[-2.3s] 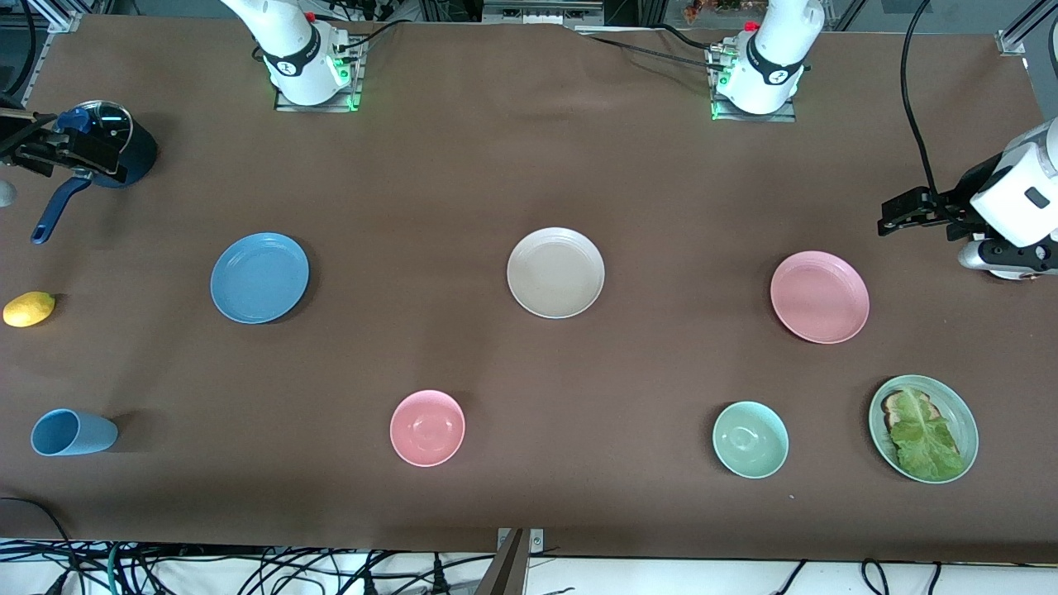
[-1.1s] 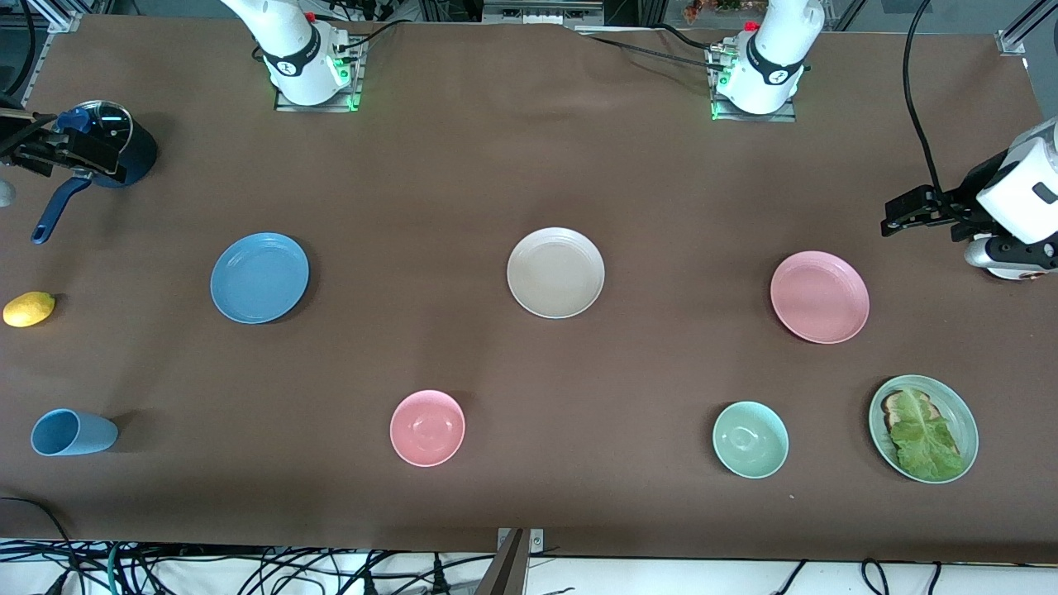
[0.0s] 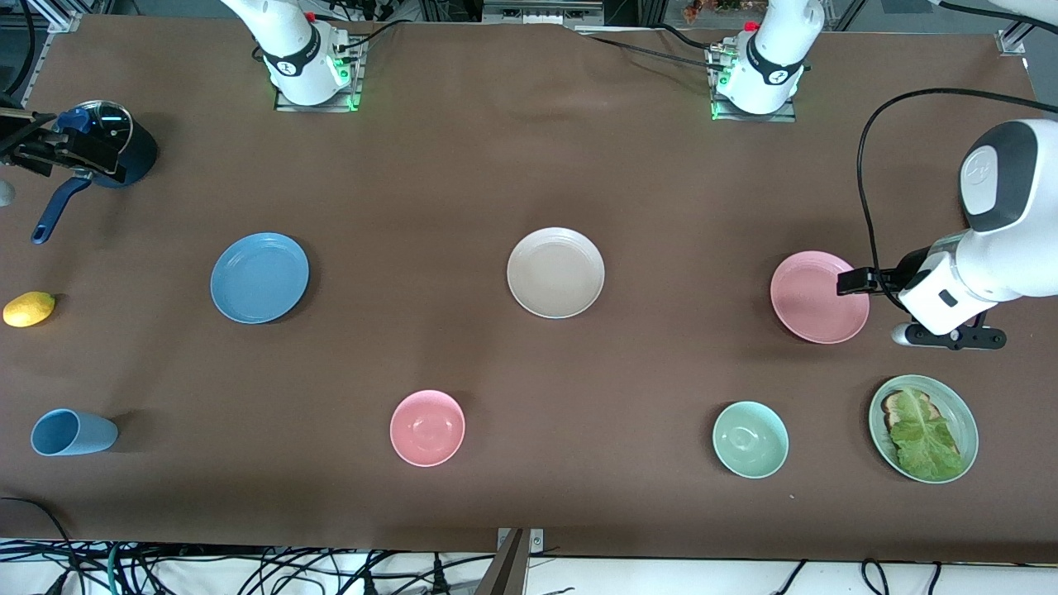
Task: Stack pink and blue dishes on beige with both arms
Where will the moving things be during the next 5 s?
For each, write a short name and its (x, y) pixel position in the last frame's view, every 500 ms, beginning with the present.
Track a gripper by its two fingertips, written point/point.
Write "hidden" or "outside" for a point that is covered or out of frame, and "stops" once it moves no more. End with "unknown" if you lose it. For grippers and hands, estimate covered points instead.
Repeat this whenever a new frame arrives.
pink plate: (820, 297) (820, 297) (820, 297) (820, 297) (820, 297) (820, 297) (820, 297) (813, 296) (813, 292) (781, 302) (711, 300)
robot's left gripper: (841, 288)/(895, 292) (861, 263)/(909, 269) (857, 252)/(898, 262) (857, 258)/(893, 271) (850, 267)/(883, 280) (852, 282)/(884, 293) (846, 291)/(877, 302) (852, 298)/(862, 302) (856, 300)/(858, 301) (832, 315)/(833, 316) (759, 314)/(760, 314)

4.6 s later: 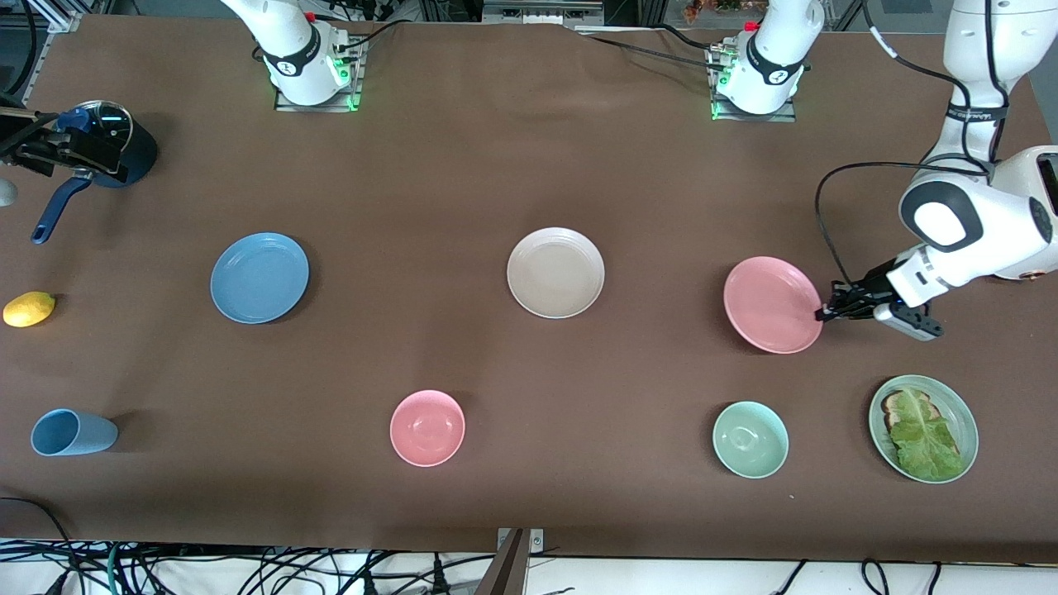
pink plate: (774, 304) (697, 298) (623, 290) (584, 279) (562, 264) (555, 255) (555, 264) stops
robot's left gripper: (820, 317)/(822, 318) (744, 311)/(746, 312) (670, 298)/(671, 298) (631, 282)/(633, 282) (607, 265)/(608, 265) (601, 255)/(602, 255) (599, 256)/(604, 256) (600, 263)/(616, 262) (662, 272)/(683, 273) (755, 283)/(797, 288) (848, 277)/(905, 279)
robot's right gripper: (47, 169)/(116, 175) (47, 169)/(116, 175) (47, 169)/(116, 175) (47, 169)/(116, 175) (47, 169)/(116, 175) (47, 169)/(116, 175) (47, 169)/(116, 175) (47, 169)/(115, 175) (69, 192)/(134, 199) (108, 238)/(158, 248) (159, 270)/(199, 273)

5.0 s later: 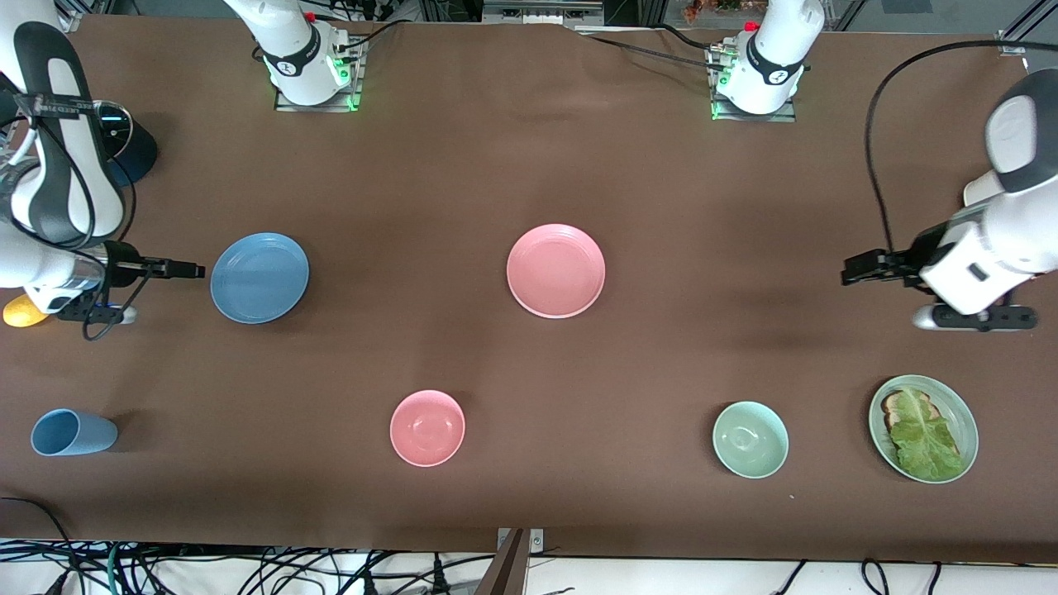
blue plate: (260, 278) (260, 278) (259, 278) (257, 276) (271, 276) (324, 277) (427, 274) (524, 269) (552, 260) stops
robot's left gripper: (842, 278)/(899, 280) (921, 260)/(985, 259) (907, 214)/(972, 216) (901, 203)/(965, 205) (897, 200)/(961, 202) (892, 201)/(955, 204) (878, 205)/(943, 210) stops
robot's right gripper: (156, 270)/(196, 273) (181, 270)/(216, 269) (202, 273)/(222, 271) (211, 274)/(212, 274) (214, 278)/(216, 278) (261, 277)/(262, 277) (359, 275)/(361, 275) (471, 270)/(473, 270) (505, 267)/(506, 267) (509, 263)/(511, 262) (502, 268)/(507, 266)

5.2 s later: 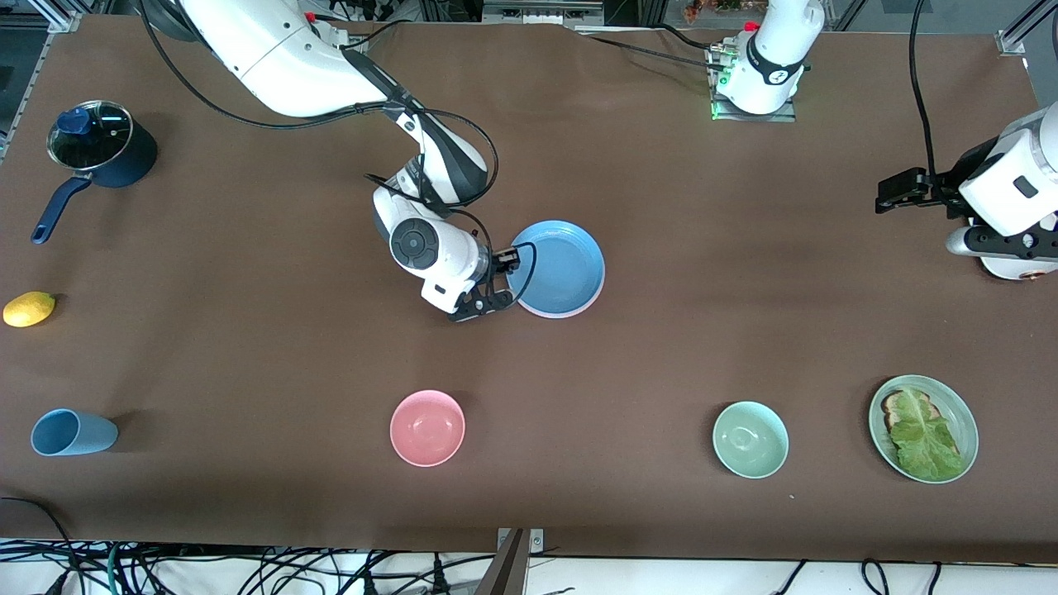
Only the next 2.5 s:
robot's right gripper: (489, 277)/(506, 271) (417, 281)/(462, 270) (265, 259)/(319, 262) (123, 229)/(177, 246) (102, 192)/(159, 206) (95, 189)/(154, 203)

